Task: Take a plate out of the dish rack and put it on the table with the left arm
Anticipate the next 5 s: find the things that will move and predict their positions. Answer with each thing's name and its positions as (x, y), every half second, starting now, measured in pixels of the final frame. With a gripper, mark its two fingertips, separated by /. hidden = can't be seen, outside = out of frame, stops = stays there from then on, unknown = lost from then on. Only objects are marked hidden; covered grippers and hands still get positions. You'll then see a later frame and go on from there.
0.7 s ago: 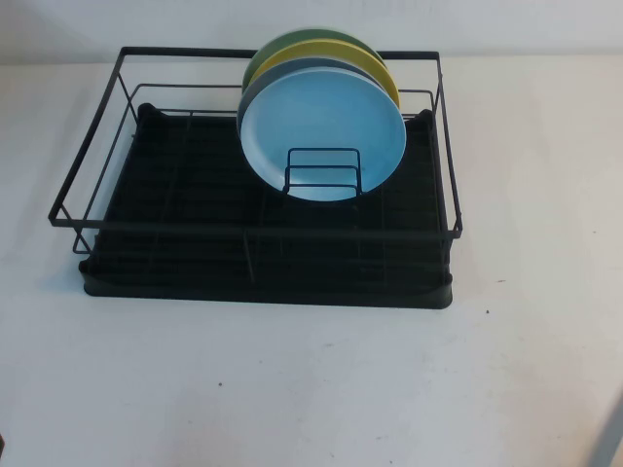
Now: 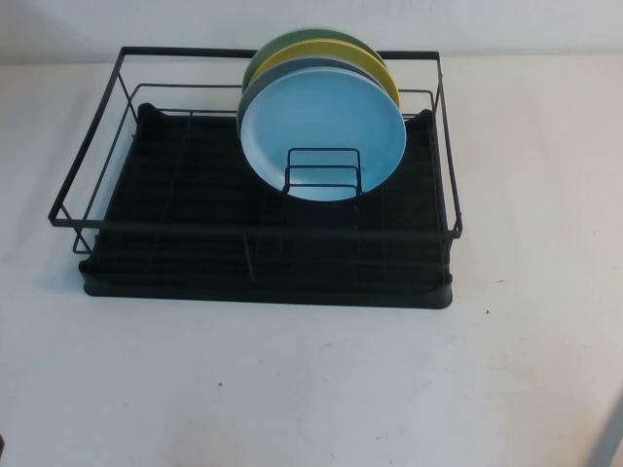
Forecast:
light blue plate: (323, 134) (323, 134) (323, 134) (323, 134) (323, 134) (323, 134) (323, 134) (323, 134) (327, 132) (330, 82) (306, 83)
robot's left gripper: outside outside outside (16, 402)/(17, 402) (48, 221)/(48, 221) (168, 108)/(171, 112) (296, 63)/(314, 106) (288, 64)/(307, 101) (292, 75)/(302, 93) (283, 34)/(284, 35) outside

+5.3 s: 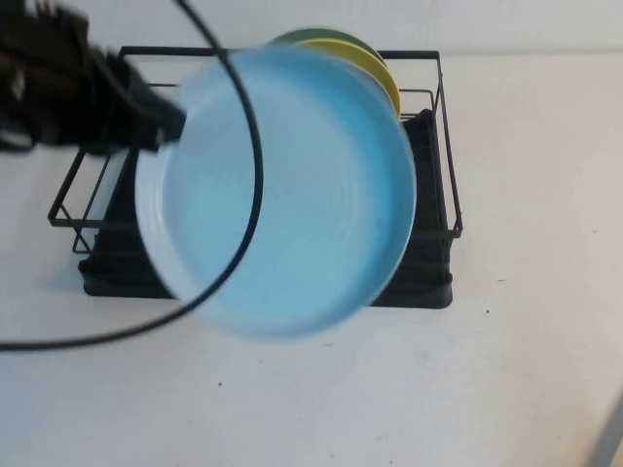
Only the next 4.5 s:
light blue plate: (276, 193) (274, 415) (270, 447) (277, 454) stops
robot's left gripper: (176, 130)/(177, 130) (183, 392)/(183, 392) (183, 420)/(190, 421) (179, 355)/(203, 364) (80, 307)/(81, 307) (86, 452)/(86, 452) (20, 330)/(20, 330) outside (6, 443)/(6, 443) (6, 443)/(6, 443)

